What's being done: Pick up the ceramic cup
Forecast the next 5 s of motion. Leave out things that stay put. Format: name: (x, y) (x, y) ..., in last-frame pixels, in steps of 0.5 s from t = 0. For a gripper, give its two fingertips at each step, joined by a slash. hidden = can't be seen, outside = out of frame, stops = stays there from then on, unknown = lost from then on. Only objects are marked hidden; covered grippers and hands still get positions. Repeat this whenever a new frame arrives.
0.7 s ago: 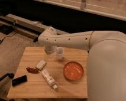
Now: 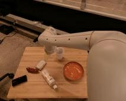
white cup: (60, 53) (60, 53) (60, 53) (60, 53) (60, 53) (60, 53) (60, 53) (59, 54) (59, 54) (58, 54) (57, 51)
robot's right gripper: (57, 53)/(47, 62) (57, 53)/(47, 62) (57, 53)/(47, 62) (57, 53)/(47, 62) (59, 50)/(49, 59) (61, 49)/(52, 57) (60, 52)/(51, 59) (59, 54)/(50, 61) (57, 57)/(52, 61) (55, 57)/(54, 58) (54, 54)/(53, 54)

